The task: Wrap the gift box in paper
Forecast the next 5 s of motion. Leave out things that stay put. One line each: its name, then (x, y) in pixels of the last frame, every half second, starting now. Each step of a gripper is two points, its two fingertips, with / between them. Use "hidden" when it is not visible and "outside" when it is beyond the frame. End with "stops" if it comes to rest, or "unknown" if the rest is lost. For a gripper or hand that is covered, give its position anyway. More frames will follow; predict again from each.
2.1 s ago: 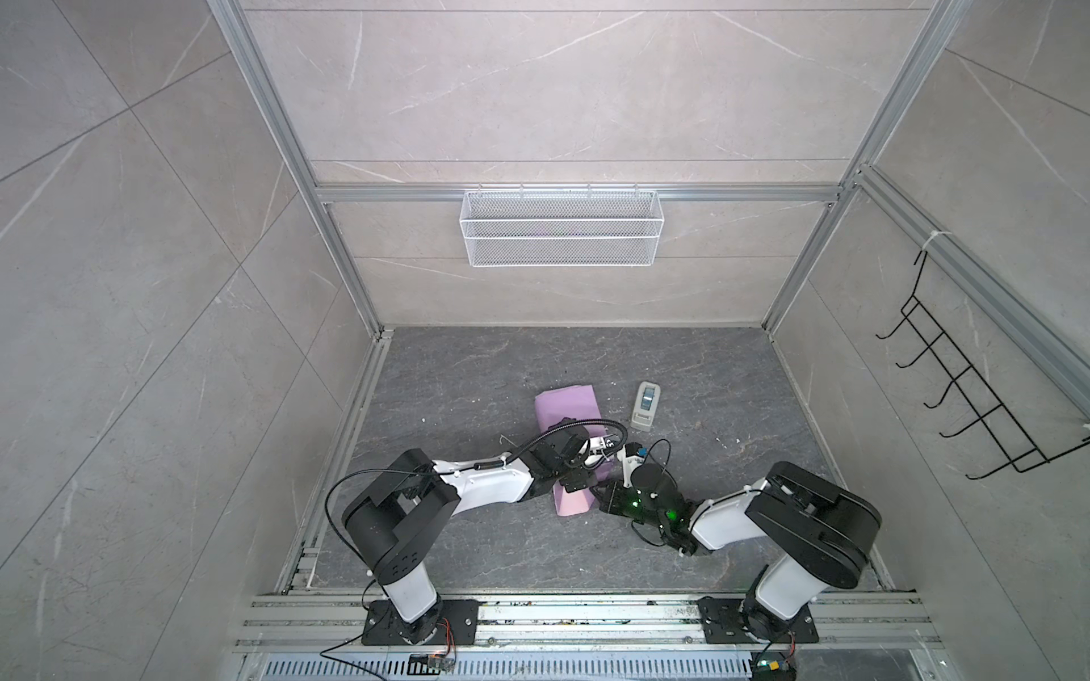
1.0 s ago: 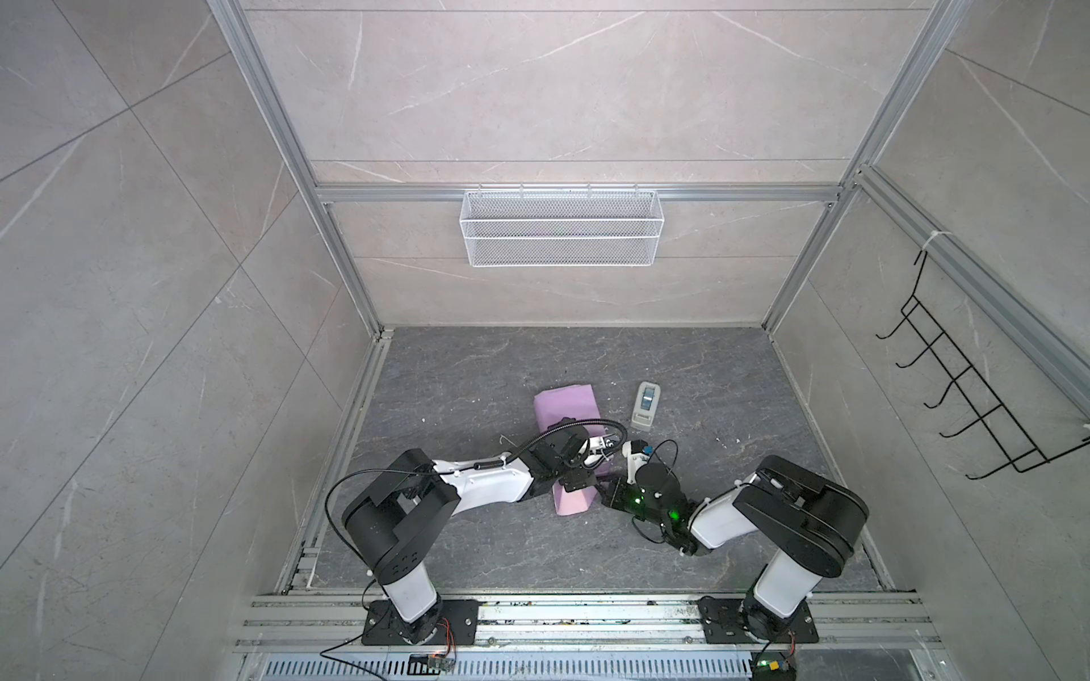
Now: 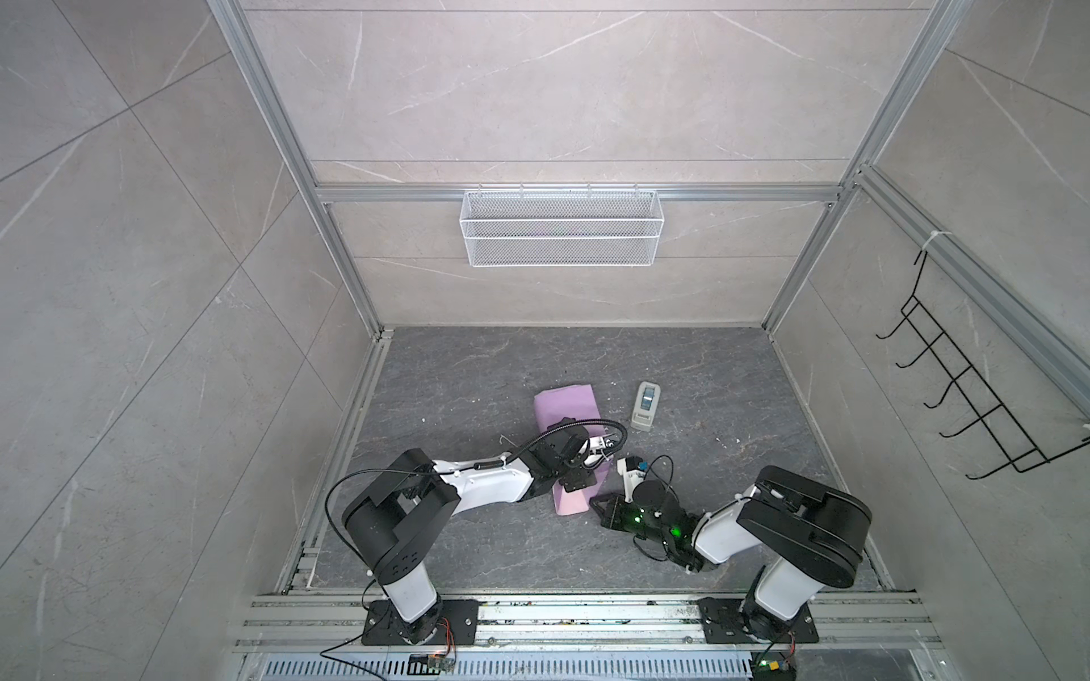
left gripper: (605, 463)/(588, 432) (599, 461)/(576, 424) (577, 448)/(559, 417) (558, 432)/(554, 419) (575, 433)/(570, 423) (583, 431)/(576, 421) (545, 444)/(539, 435) (538, 470)/(534, 460) (550, 480)/(548, 470) (557, 485)/(556, 475) (563, 486)/(561, 476)
right gripper: (589, 502)/(596, 495) (606, 463)/(612, 456) (606, 435)/(611, 428) (589, 435)/(594, 427) (593, 449)/(598, 442) (603, 461)/(608, 452) (577, 439)/(582, 430) stops

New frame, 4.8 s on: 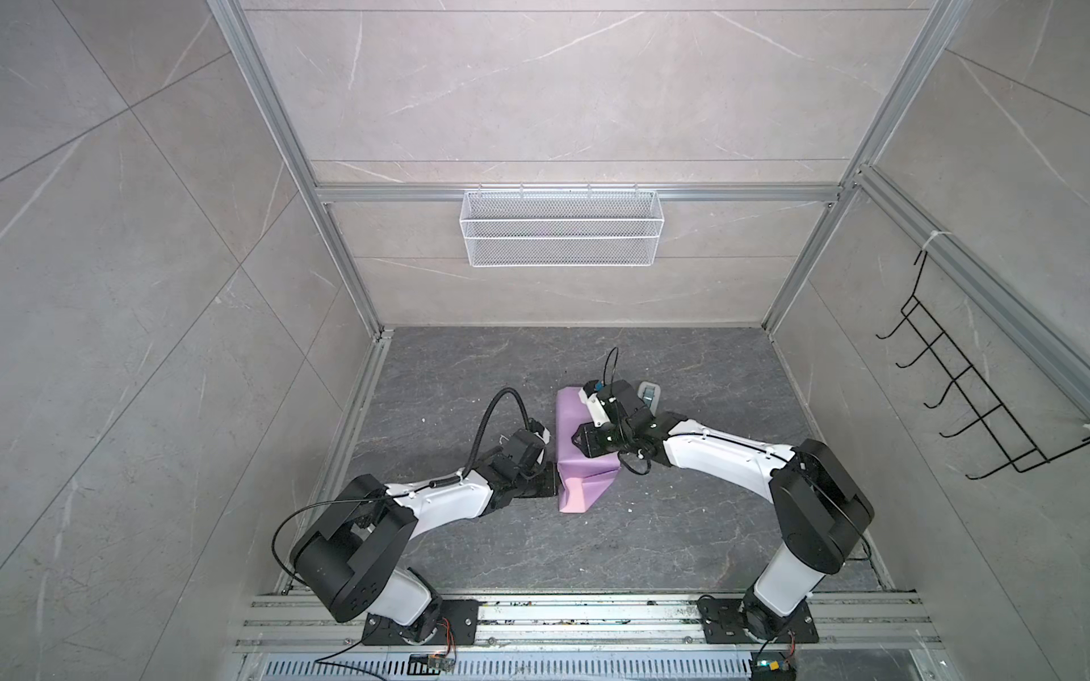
left gripper: (560, 487)/(559, 477) (566, 486)/(565, 475) (574, 483)/(571, 474) (579, 482)/(576, 473) (582, 482)/(578, 474) (583, 483)/(580, 475) (580, 484)/(578, 475) (576, 485)/(574, 475) (578, 487)/(575, 476) (583, 490)/(579, 479) (588, 493)/(583, 480)

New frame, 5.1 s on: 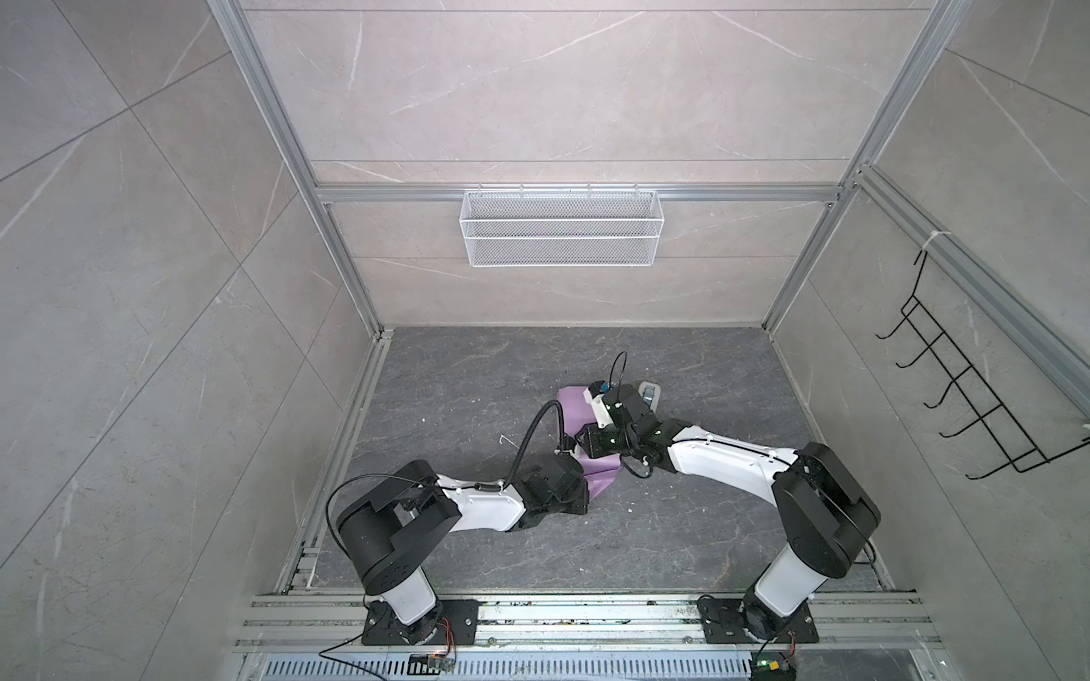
left gripper: (589, 494)/(584, 480) (572, 477)/(571, 463) (577, 464)/(573, 452) (582, 451)/(576, 441) (564, 470)/(560, 455) (589, 495)/(581, 473) (611, 516)/(598, 487) (617, 516)/(599, 486) stops
right gripper: (574, 439)/(579, 431) (577, 432)/(582, 424) (587, 438)/(592, 429) (596, 443)/(601, 434) (622, 454)/(625, 445) (637, 461)/(640, 452) (649, 466)/(652, 458) (648, 466)/(652, 458) (647, 466)/(652, 458) (639, 462)/(644, 453) (617, 453)/(622, 445)

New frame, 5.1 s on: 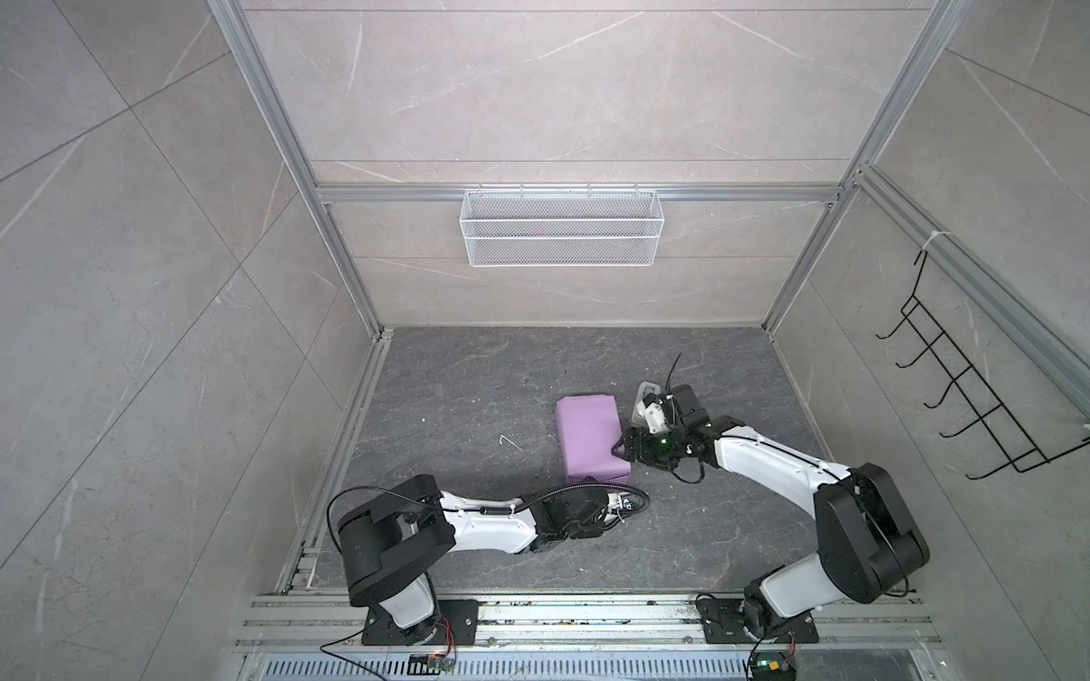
left gripper: (620, 516)/(598, 482) (621, 506)/(595, 466) (623, 499)/(596, 455) (629, 493)/(603, 449) (633, 490)/(607, 447) (629, 492)/(601, 448) (624, 494)/(595, 450) (618, 496)/(588, 452) (611, 494)/(582, 447) stops
right gripper: (611, 453)/(617, 444) (610, 453)/(615, 444) (610, 453)/(615, 444) (610, 453)/(615, 444) (611, 453)/(616, 445) (614, 454)/(619, 445) (621, 464)/(625, 455) (632, 504)/(635, 494) (612, 509)/(618, 500) stops

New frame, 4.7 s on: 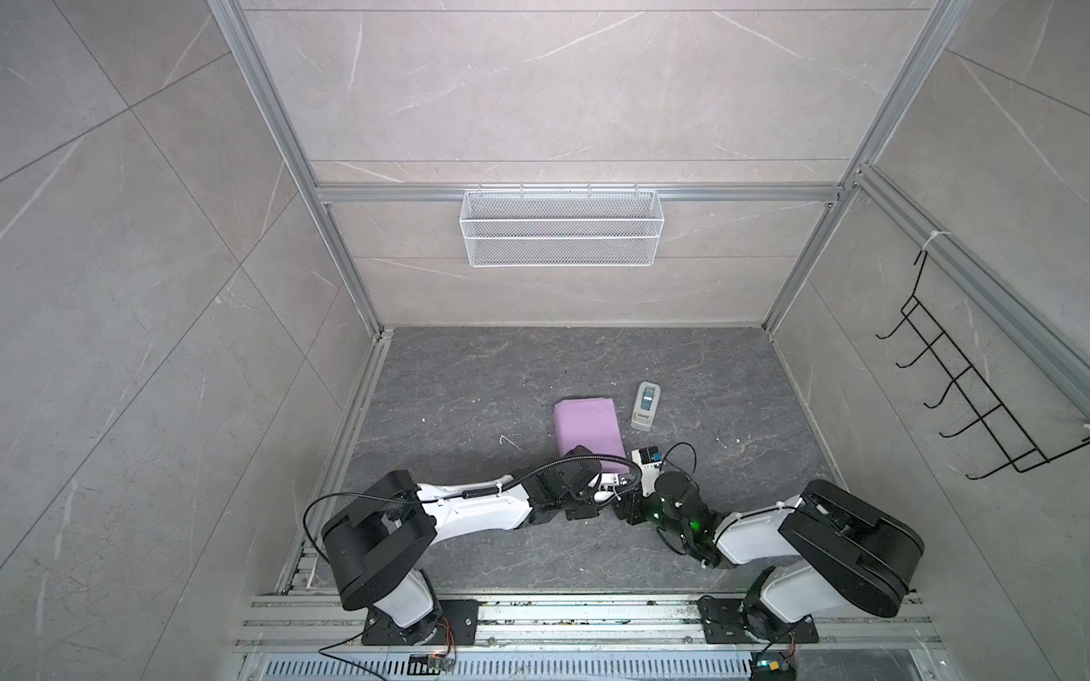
left gripper: (611, 492)/(582, 446) (604, 494)/(584, 448) (599, 494)/(583, 448) (601, 494)/(587, 449) (601, 492)/(589, 449) (600, 491)/(588, 448) (598, 490)/(588, 448) (595, 489)/(585, 446) stops

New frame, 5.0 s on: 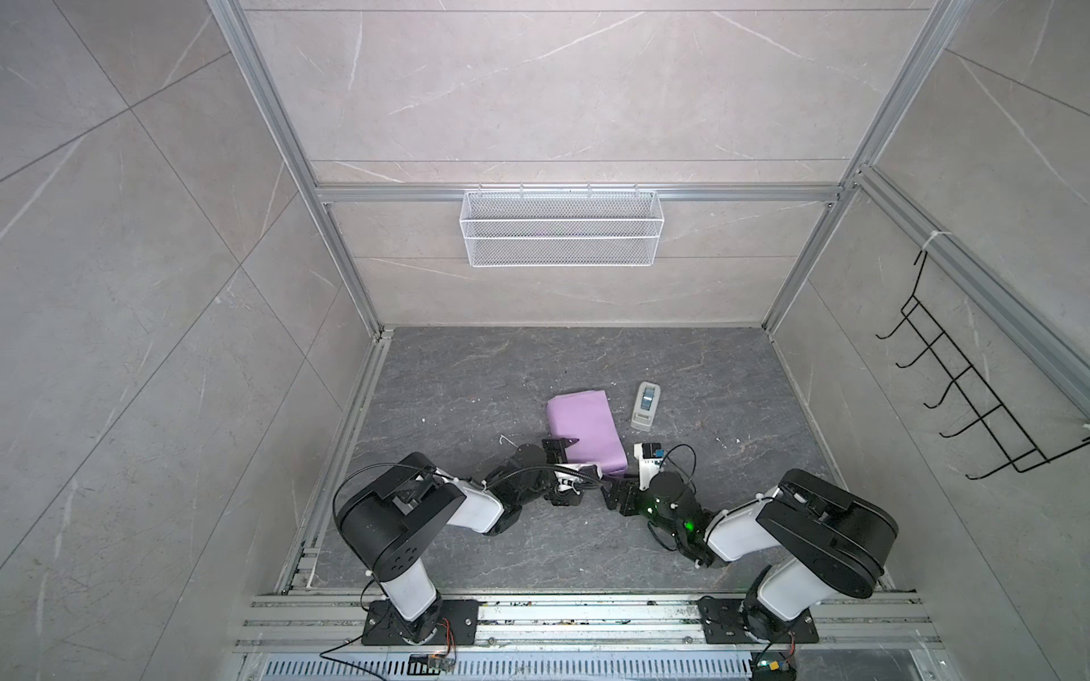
right gripper: (601, 495)/(606, 484) (601, 494)/(605, 482) (598, 493)/(602, 481) (596, 491)/(601, 479) (613, 475)/(614, 461) (644, 446)/(637, 427) (643, 433)/(640, 418) (643, 419)/(643, 409) (642, 409)/(645, 402) stops

